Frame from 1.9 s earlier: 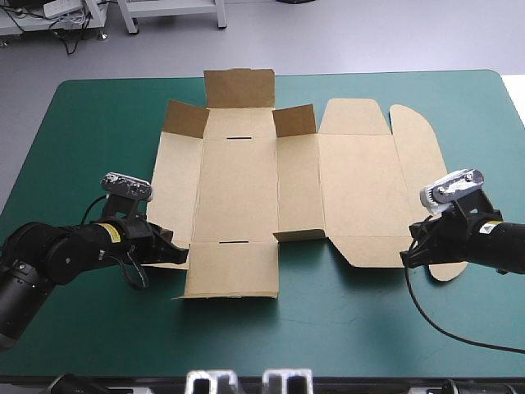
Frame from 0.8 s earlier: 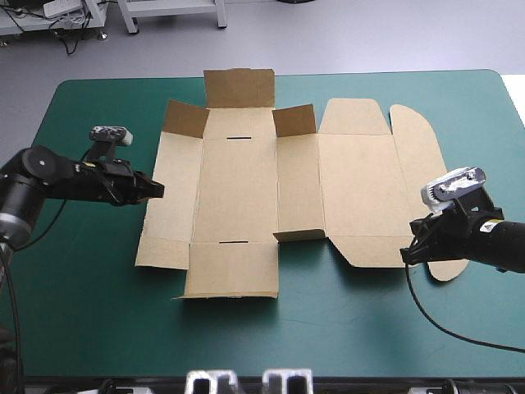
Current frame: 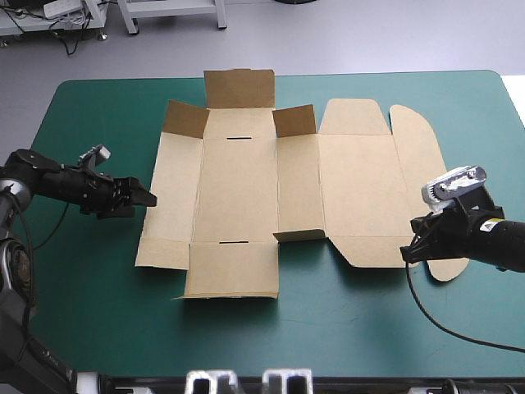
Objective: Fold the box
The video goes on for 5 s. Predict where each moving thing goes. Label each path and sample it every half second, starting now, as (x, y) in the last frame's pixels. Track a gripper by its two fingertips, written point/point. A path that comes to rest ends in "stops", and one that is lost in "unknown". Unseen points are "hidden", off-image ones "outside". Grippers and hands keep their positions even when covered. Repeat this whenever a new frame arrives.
brown cardboard box: (294, 189) (294, 189) (296, 188) (303, 186) (302, 180) (287, 229) (280, 229) (287, 228) stops
left gripper: (157, 201)/(135, 213) (181, 202)/(158, 213) (183, 206)/(180, 210) (186, 195)/(184, 199) (192, 146)/(189, 151) (222, 117)/(219, 120) (228, 109)/(225, 113) (231, 118)/(229, 123) (231, 125)/(230, 130) (235, 124)/(234, 129) (238, 123)/(237, 128)
right gripper: (411, 222)/(413, 227) (411, 222)/(413, 227) (411, 222)/(413, 227) (411, 222)/(413, 227) (413, 217)/(414, 222) (420, 183)/(422, 189) (429, 125)/(430, 131) (416, 80)/(417, 86) (394, 76)/(396, 81) (372, 91)/(374, 96) (375, 107)/(377, 112)

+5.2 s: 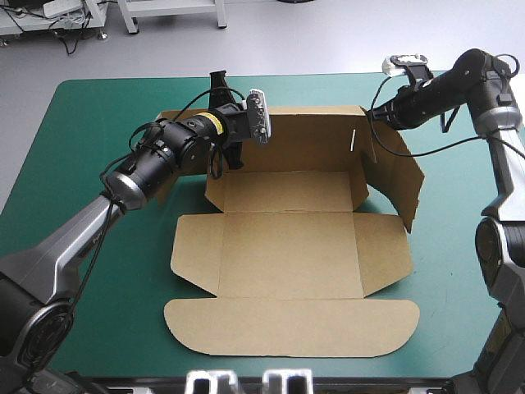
brown cardboard box: (290, 228) (290, 224) (291, 209) (291, 212) (290, 214) (289, 215) (288, 215) (288, 216) (288, 216) (287, 218) (295, 220)
left gripper: (240, 122)/(239, 127) (239, 118)/(239, 123) (235, 113)/(235, 118) (236, 118)/(236, 123) (238, 123)/(238, 128) (239, 128)/(239, 133) (241, 132)/(241, 137) (241, 135)/(241, 140) (241, 140)/(241, 144) (243, 143)/(243, 148) (252, 148)/(252, 153)
right gripper: (376, 115)/(378, 120) (380, 113)/(382, 118) (377, 113)/(380, 118) (369, 131)/(371, 136) (363, 144)/(365, 149) (362, 151)/(364, 155) (355, 162)/(357, 167) (340, 177)/(342, 182) (333, 172)/(334, 177) (335, 161)/(337, 167) (345, 153)/(351, 155)

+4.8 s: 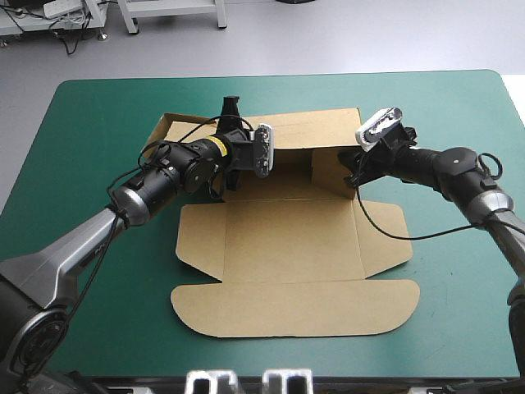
brown cardboard box: (286, 220) (308, 220) (319, 222) (327, 246) (343, 258) (342, 254) (334, 245) (326, 238) (326, 238) (322, 237) (327, 190)
left gripper: (245, 144)/(245, 149) (261, 153)/(261, 158) (248, 136)/(258, 174) (199, 121)/(195, 155) (155, 136)/(151, 148) (142, 143)/(140, 149) (139, 144)/(137, 149) (136, 145)/(135, 149) (137, 146)/(136, 149) (139, 145)/(137, 149) (128, 132)/(127, 137)
right gripper: (338, 154)/(343, 161) (355, 151)/(363, 147) (355, 148)/(365, 144) (358, 147)/(368, 140) (376, 144)/(385, 139) (377, 133)/(386, 131) (372, 118)/(378, 119) (365, 108)/(371, 112) (352, 153)/(366, 155) (351, 159)/(365, 158) (374, 117)/(384, 117)

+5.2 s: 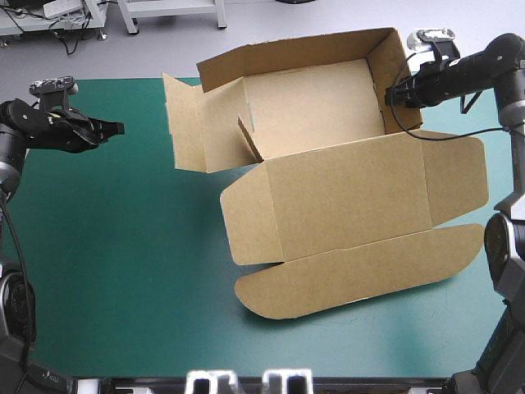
brown cardboard box: (331, 168) (328, 157) (340, 156) (341, 153) (338, 155) (334, 158) (330, 160) (324, 156) (330, 158) (324, 144) (321, 135)
left gripper: (123, 126)/(122, 131) (183, 126)/(183, 131) (216, 122)/(215, 127) (223, 114)/(222, 119) (223, 110)/(222, 115) (222, 107)/(221, 112) (220, 105)/(220, 110) (214, 103)/(213, 108) (176, 75)/(175, 82) (92, 89)/(91, 95) (99, 107)/(98, 113)
right gripper: (386, 96)/(393, 98) (380, 82)/(387, 84) (386, 84)/(393, 86) (388, 82)/(394, 85) (383, 83)/(390, 85) (377, 83)/(384, 86) (370, 84)/(378, 86) (367, 83)/(374, 86) (373, 84)/(380, 86) (375, 71)/(382, 74) (376, 49)/(384, 52)

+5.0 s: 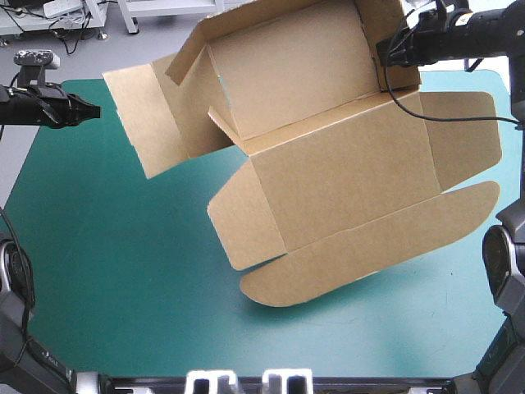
brown cardboard box: (321, 135) (306, 116) (318, 133) (320, 128) (328, 126) (322, 124) (320, 125) (312, 129) (312, 148) (302, 191) (297, 230)
left gripper: (100, 109)/(99, 115) (150, 96)/(149, 101) (170, 76)/(170, 81) (192, 82)/(192, 87) (212, 75)/(211, 82) (223, 81)/(222, 87) (235, 81)/(234, 87) (234, 75)/(230, 80) (230, 94)/(221, 97) (230, 125)/(214, 127) (232, 152)/(216, 157)
right gripper: (377, 47)/(384, 50) (385, 29)/(392, 33) (377, 50)/(384, 53) (372, 47)/(378, 50) (367, 48)/(374, 52) (358, 46)/(365, 49) (357, 47)/(364, 50) (353, 50)/(362, 53) (352, 68)/(362, 70) (340, 102)/(350, 105) (339, 149)/(349, 150)

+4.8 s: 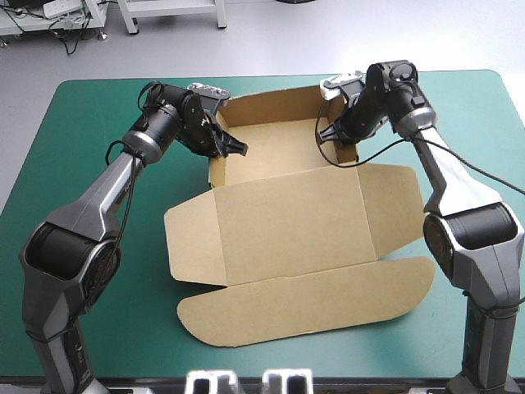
brown cardboard box: (297, 222) (297, 241) (299, 249) (302, 255) (304, 257) (304, 257) (304, 257) (304, 257) (304, 259) (361, 248) (435, 232)
left gripper: (231, 144)/(213, 148) (233, 162)/(219, 169) (235, 168)/(225, 175) (244, 176)/(238, 181) (244, 168)/(238, 172) (217, 125)/(212, 130) (166, 97)/(161, 102) (141, 194)/(137, 199) (138, 235)/(134, 239) (138, 240)/(134, 244) (138, 240)/(134, 244)
right gripper: (336, 135)/(347, 138) (341, 166)/(352, 166) (345, 178)/(355, 177) (341, 180)/(350, 180) (344, 175)/(354, 173) (351, 158)/(361, 157) (350, 148)/(362, 148) (343, 164)/(364, 158) (349, 166)/(362, 163) (415, 156)/(423, 155) (499, 143)/(505, 144)

